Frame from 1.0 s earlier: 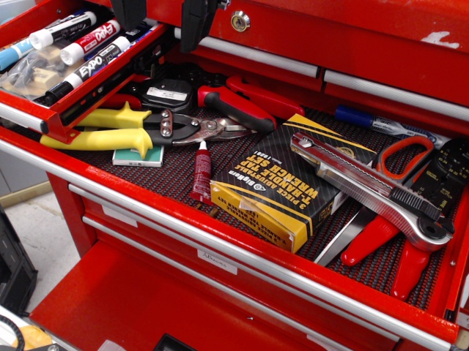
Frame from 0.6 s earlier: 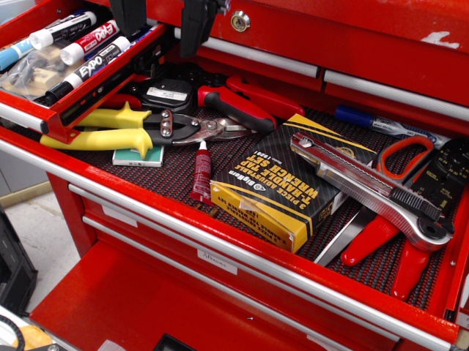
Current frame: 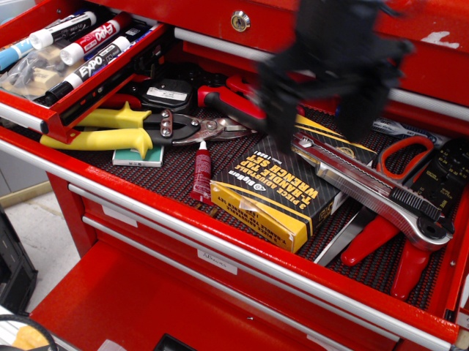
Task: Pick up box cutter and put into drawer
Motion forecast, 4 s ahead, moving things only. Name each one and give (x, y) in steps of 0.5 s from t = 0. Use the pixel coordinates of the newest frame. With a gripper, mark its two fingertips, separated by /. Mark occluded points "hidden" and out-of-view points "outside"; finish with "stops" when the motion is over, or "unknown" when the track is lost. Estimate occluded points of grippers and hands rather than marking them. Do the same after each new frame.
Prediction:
silver box cutter: (374, 190) (374, 190) (374, 190) (373, 193) (372, 205) (256, 105) (135, 20) (102, 36) (70, 51)
black-capped Expo marker: (85, 71) (85, 71) (85, 71) (85, 71) (85, 71) (85, 71) (85, 71) (94, 56) (103, 42)
black robot gripper: (281, 151)/(355, 141) (322, 178)/(370, 157) (363, 205)/(385, 173) (347, 213)/(368, 177) (339, 216)/(358, 184) outside outside outside outside

